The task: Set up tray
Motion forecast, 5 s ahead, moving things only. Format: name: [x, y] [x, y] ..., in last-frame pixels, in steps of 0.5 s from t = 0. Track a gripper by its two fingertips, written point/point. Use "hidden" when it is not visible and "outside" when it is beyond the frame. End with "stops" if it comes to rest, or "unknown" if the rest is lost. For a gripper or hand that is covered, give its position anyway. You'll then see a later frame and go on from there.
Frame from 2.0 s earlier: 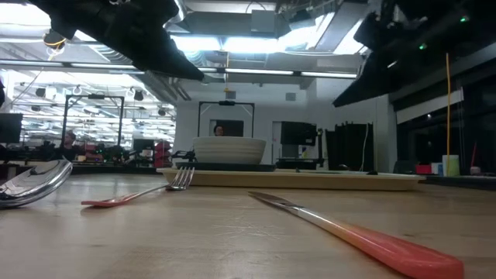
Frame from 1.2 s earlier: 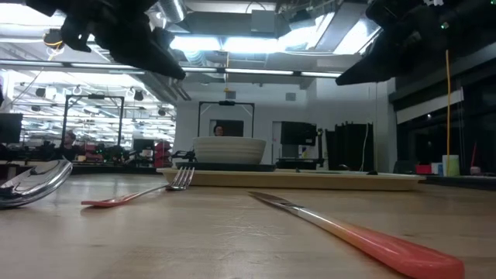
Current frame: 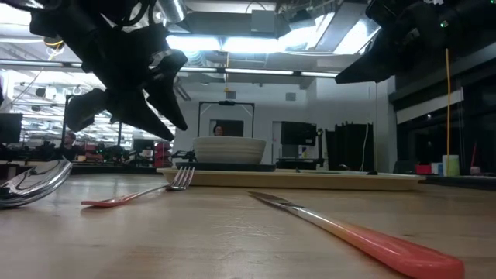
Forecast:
orange-handled fork: [141, 193] [141, 193] [141, 193] [141, 193] [141, 193] [142, 193] [151, 194] [167, 194] [182, 178] [213, 150] [242, 127]
robot's left gripper: [184, 129]/[174, 139] [194, 136]/[180, 145] [200, 144]/[183, 150] [180, 161]/[158, 166] [174, 187]/[153, 190] [176, 190]/[155, 192] [164, 192]/[155, 193] [159, 193]/[157, 193] [171, 174]/[170, 174] [191, 145]/[191, 145] [222, 116]/[222, 116]
robot's right gripper: [336, 78]/[335, 79] [336, 78]/[335, 79] [336, 78]/[335, 79] [336, 78]/[335, 79] [336, 78]/[335, 79] [336, 78]/[335, 79] [336, 78]/[335, 79] [336, 78]/[335, 79] [336, 78]/[335, 79] [328, 60]/[328, 60] [328, 47]/[328, 48]

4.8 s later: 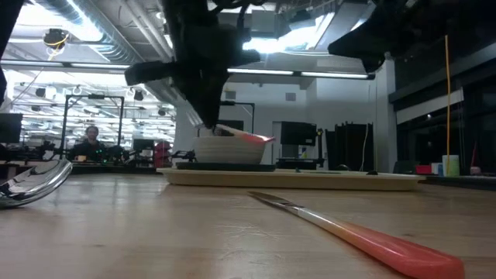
orange-handled fork: [234, 132] [253, 119] [265, 103] [268, 98] [272, 95] [281, 90] [290, 85] [294, 85] [299, 85] stops
robot's left gripper: [213, 127]/[212, 127] [232, 106]/[231, 107] [251, 90]/[250, 90] [255, 85]/[255, 86] [258, 83]/[257, 84] [268, 76]/[268, 77] [276, 70]/[276, 71] [282, 64]/[281, 65] [285, 61]/[284, 62] [288, 61]/[286, 63] [293, 44]/[284, 53]
robot's right gripper: [328, 47]/[328, 48] [319, 25]/[318, 28] [296, 56]/[296, 59] [287, 60]/[287, 66] [280, 61]/[282, 73] [281, 65]/[283, 76] [281, 65]/[283, 76] [281, 66]/[283, 76] [281, 68]/[282, 73] [282, 72]/[283, 72] [283, 73]/[283, 73]

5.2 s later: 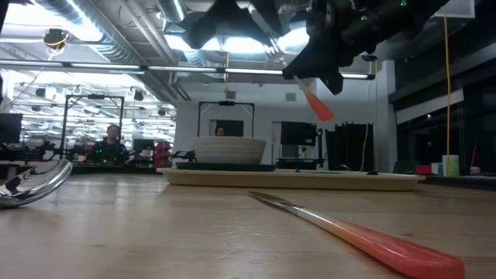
orange-handled fork: [301, 84] [305, 93] [314, 108] [325, 123] [327, 138] [323, 151] [321, 162] [320, 166] [319, 170] stops
robot's left gripper: [280, 34]/[272, 44] [218, 72]/[218, 72] [201, 47]/[201, 47] [192, 29]/[192, 28] [194, 25]/[194, 24] stops
robot's right gripper: [283, 74]/[283, 75] [288, 89]/[288, 90] [300, 97]/[300, 97] [317, 118]/[317, 119] [318, 150]/[319, 150] [315, 161]/[316, 162] [318, 169]/[319, 169] [315, 175]/[316, 176] [317, 177]/[318, 177] stops

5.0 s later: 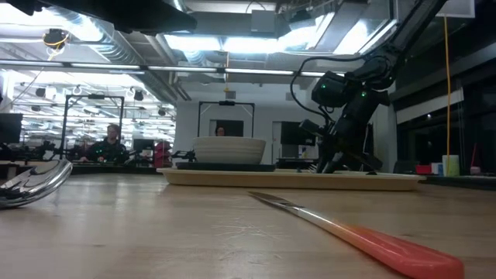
robot's left gripper: [195, 24]/[195, 24] [195, 24]/[195, 24] [195, 24]/[195, 24] [195, 22]/[194, 22] [194, 21]/[194, 21] [194, 22]/[194, 21] [194, 21]/[194, 21] [194, 21]/[194, 21] [191, 15]/[191, 15] [133, 25]/[133, 25] [63, 47]/[62, 46]
robot's right gripper: [316, 176]/[320, 178] [314, 174]/[318, 177] [314, 171]/[318, 174] [325, 168]/[329, 170] [325, 126]/[328, 128] [315, 95]/[315, 96] [298, 56]/[299, 57] [262, 53]/[262, 53] [253, 60]/[253, 61] [260, 48]/[260, 49] [259, 50]/[259, 50]

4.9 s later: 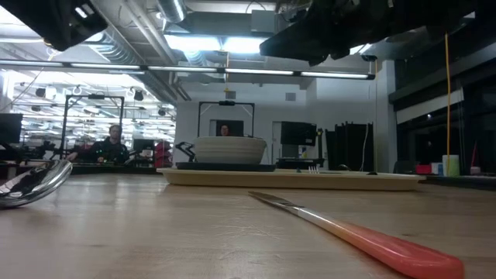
orange-handled spoon: [31, 187] [31, 187] [31, 187] [31, 187] [31, 187] [31, 187] [29, 187] [29, 186] [68, 173] [126, 118] [173, 80]
robot's left gripper: [63, 46]/[62, 45] [103, 51]/[102, 50] [76, 73]/[63, 63] [50, 131]/[33, 126] [62, 157]/[47, 156] [54, 173]/[35, 172] [50, 179]/[30, 179] [42, 177]/[41, 177] [120, 151]/[120, 151] [171, 61]/[171, 61] [178, 28]/[178, 28]

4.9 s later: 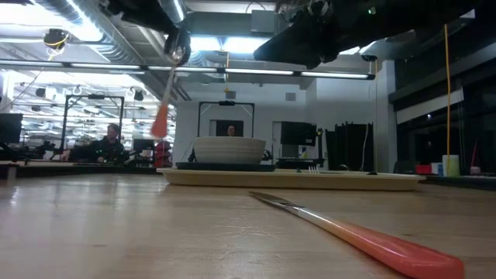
orange-handled spoon: [170, 84] [186, 67] [222, 72] [246, 71] [246, 65] [255, 62] [262, 57] [258, 59] [252, 64] [249, 65] [248, 61]
robot's left gripper: [176, 34]/[176, 34] [182, 16]/[182, 16] [220, 19]/[220, 19] [236, 26]/[237, 26] [235, 15]/[235, 15] [242, 20]/[242, 20] [245, 11]/[245, 11] [245, 10]/[245, 10] [243, 15]/[243, 15] [240, 18]/[240, 18] [238, 12]/[238, 12]
robot's right gripper: [254, 54]/[254, 55] [247, 18]/[247, 19] [247, 26]/[249, 29] [256, 51]/[260, 53] [255, 42]/[260, 45] [255, 48]/[260, 51] [257, 58]/[262, 60] [259, 60]/[264, 61] [259, 58]/[263, 59] [244, 60]/[249, 59] [248, 67]/[254, 67]

